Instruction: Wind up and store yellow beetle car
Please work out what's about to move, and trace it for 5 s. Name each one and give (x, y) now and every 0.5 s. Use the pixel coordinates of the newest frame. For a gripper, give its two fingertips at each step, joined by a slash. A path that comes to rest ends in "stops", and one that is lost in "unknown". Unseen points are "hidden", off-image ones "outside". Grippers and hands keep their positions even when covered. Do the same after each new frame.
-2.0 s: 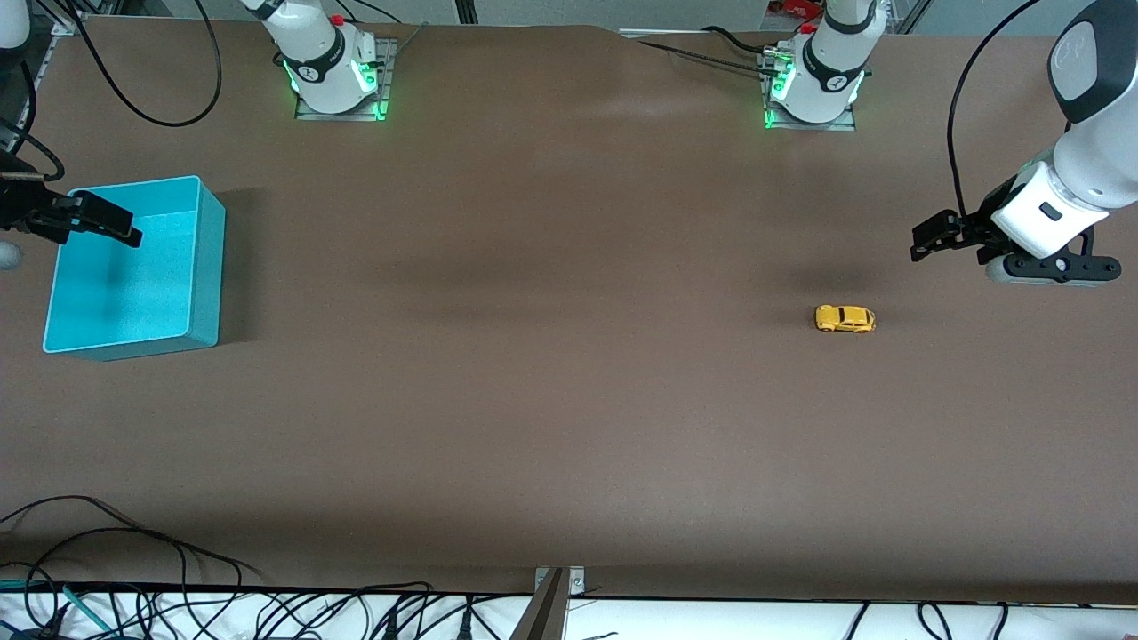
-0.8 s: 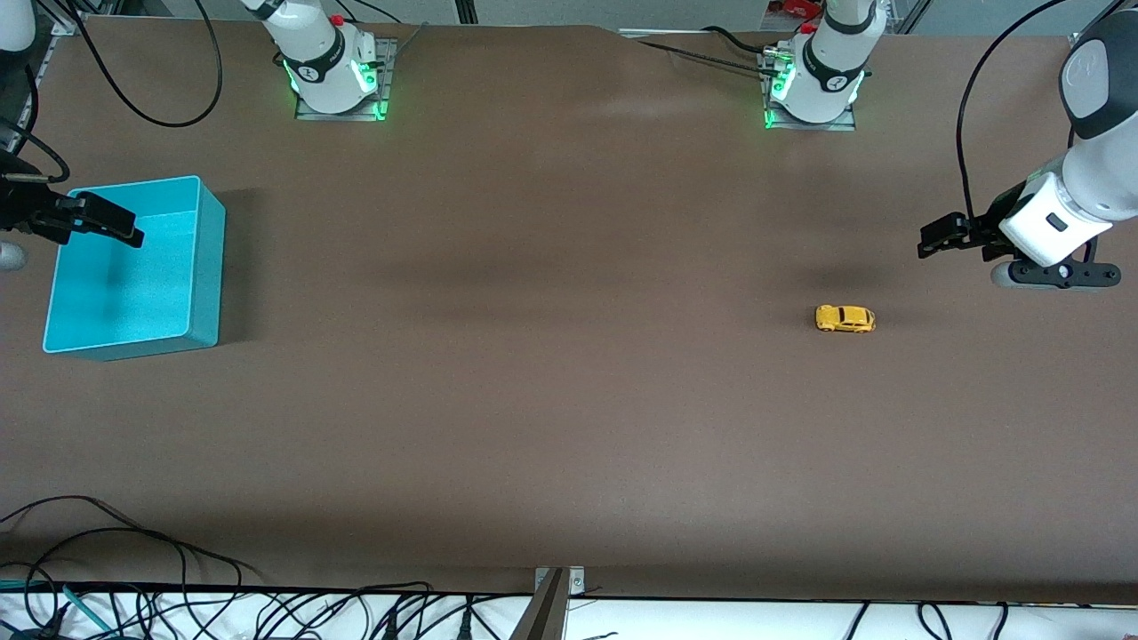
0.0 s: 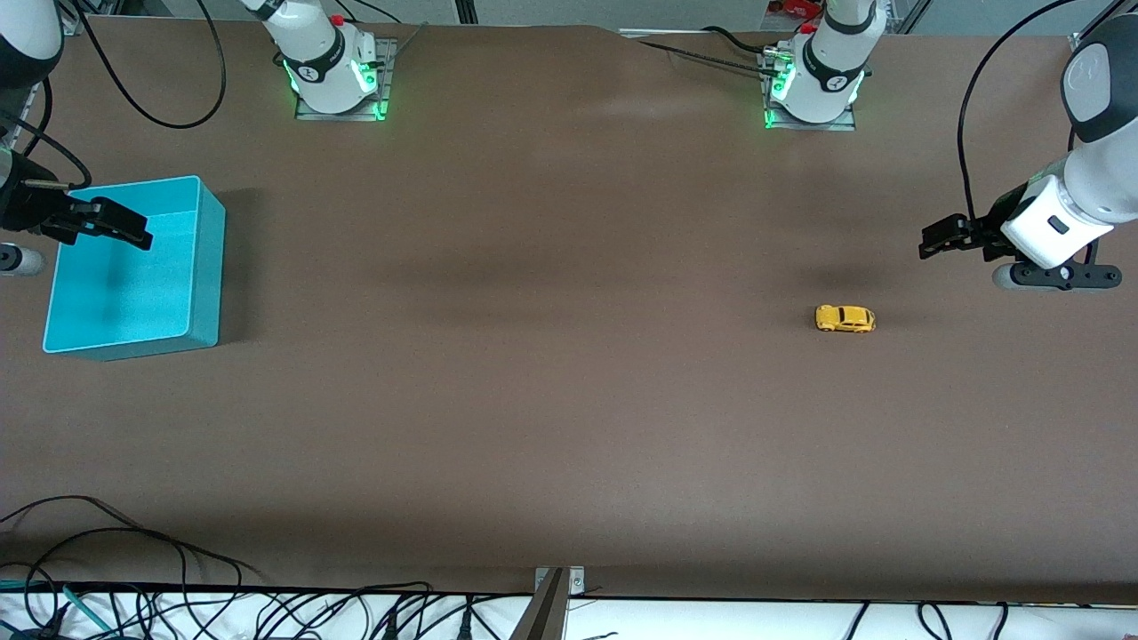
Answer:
yellow beetle toy car: (845, 318) (845, 318) (845, 318) (845, 318) (845, 318) (845, 318) (845, 318) (845, 318) (832, 318) (815, 317) (797, 316)
robot's left gripper: (923, 252)/(982, 255) (925, 256)/(983, 256) (925, 257)/(981, 255) (921, 270)/(970, 248) (907, 299)/(931, 254) (860, 327)/(863, 280) (849, 335)/(848, 290) (844, 339)/(842, 296) (839, 332)/(838, 304) (837, 329)/(836, 309) (793, 326)/(791, 306)

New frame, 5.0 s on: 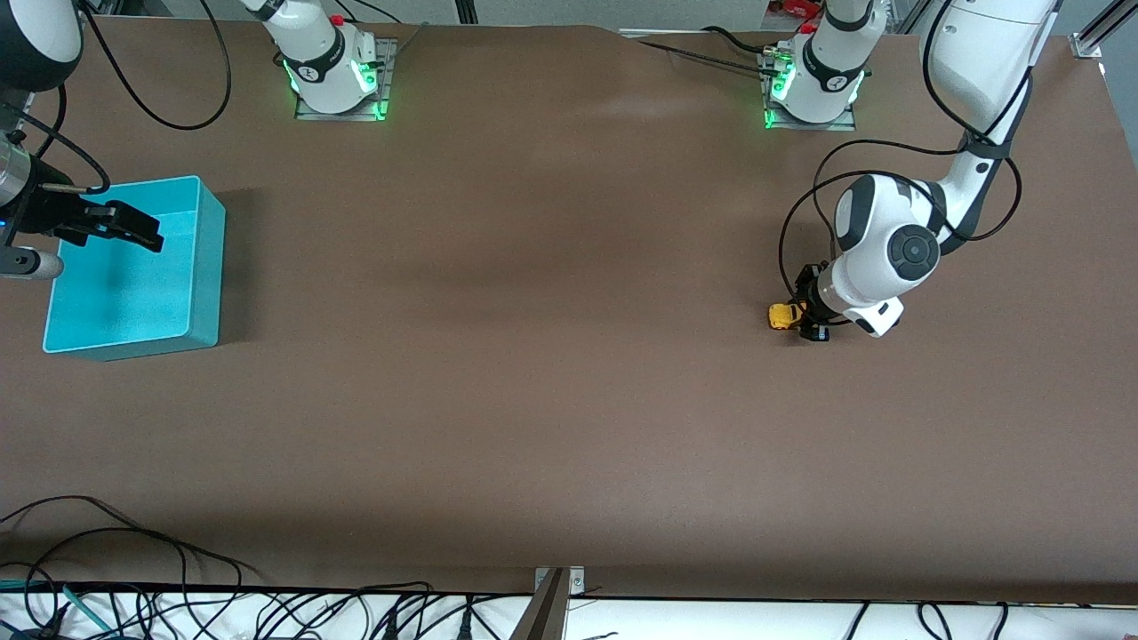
yellow beetle toy car: (797, 316) (811, 316) (844, 318) (866, 318) (877, 319) (852, 318) (788, 314) (623, 299) (416, 281) (259, 264) (260, 262)
robot's left gripper: (792, 326)/(791, 306) (805, 326)/(803, 306) (838, 328)/(838, 308) (864, 330)/(863, 310) (878, 331)/(878, 311) (878, 332)/(878, 311) (877, 345)/(877, 302) (878, 349)/(884, 305) (911, 347)/(936, 307) (908, 329)/(955, 307) (905, 324)/(959, 313)

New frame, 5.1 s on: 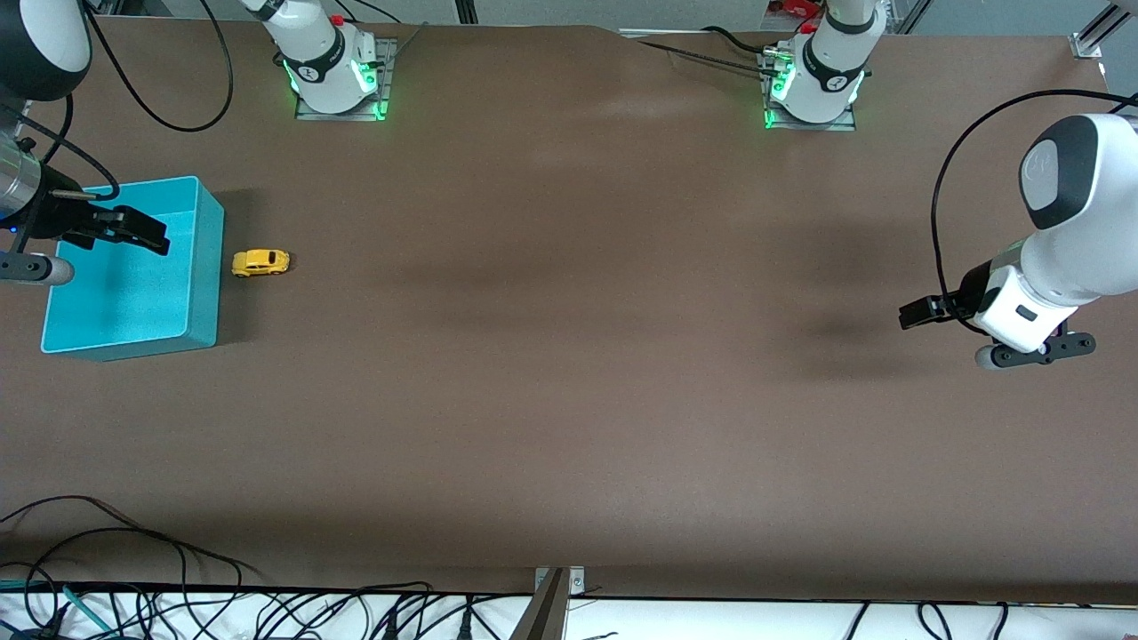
yellow beetle toy car: (261, 261) (261, 261) (261, 261) (261, 261) (261, 261) (261, 261) (261, 261) (261, 261) (261, 264) (253, 271) (228, 274)
robot's left gripper: (904, 321)/(960, 312) (914, 304)/(972, 303) stops
robot's right gripper: (95, 243)/(162, 247) (103, 246)/(169, 251) (116, 258)/(180, 263) (139, 286)/(198, 296) (187, 300)/(239, 310) (211, 290)/(256, 309) (234, 255)/(262, 291) (235, 240)/(251, 282) (249, 244)/(258, 285) (252, 263)/(252, 282) (230, 270)/(228, 289)

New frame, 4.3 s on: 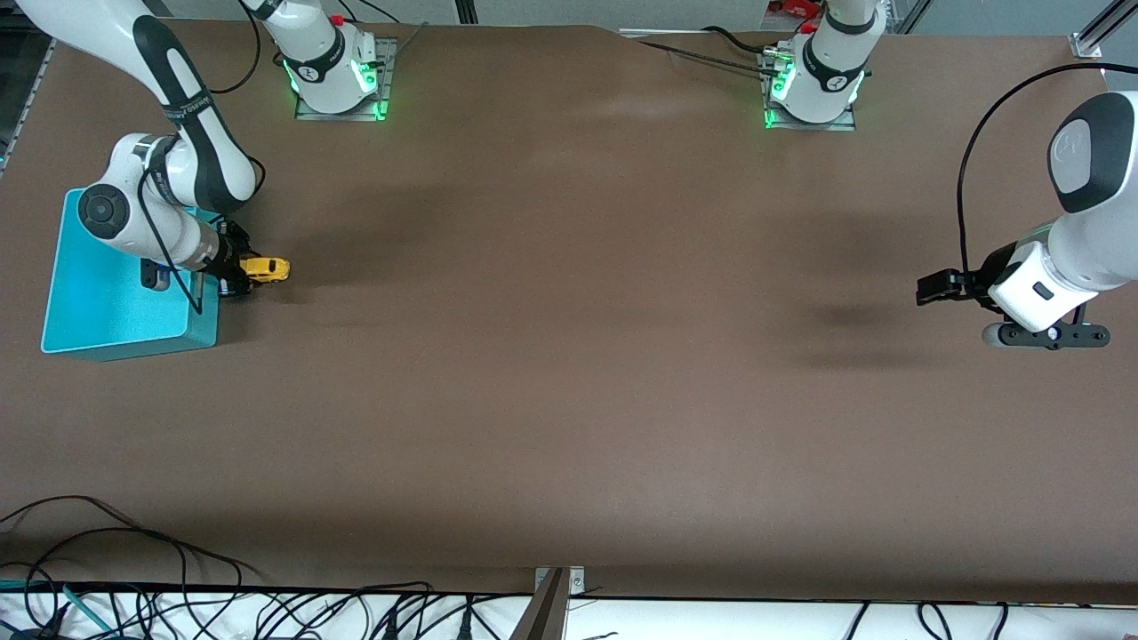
yellow beetle toy car: (261, 270) (236, 273) (211, 276) (168, 264) (136, 233) (141, 223) (141, 232) stops
robot's right gripper: (254, 256)/(255, 284) (240, 269)/(239, 288) (207, 272)/(204, 291) (154, 253)/(151, 273) (111, 217)/(112, 236) (138, 214)/(142, 232) (129, 223)/(132, 241) (132, 214)/(138, 253) (126, 211)/(139, 256) (137, 255)/(154, 302) (98, 235)/(119, 283)

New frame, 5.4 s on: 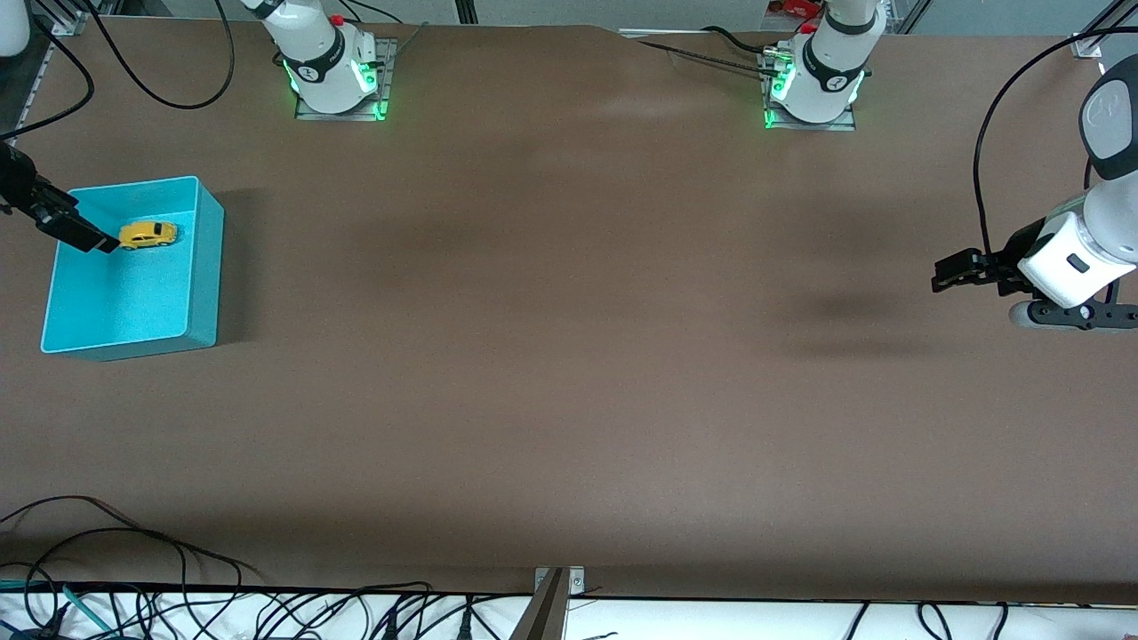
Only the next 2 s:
robot's right gripper: (75, 208)/(113, 246) (81, 205)/(134, 232) (83, 209)/(142, 221) (73, 207)/(138, 212) unknown

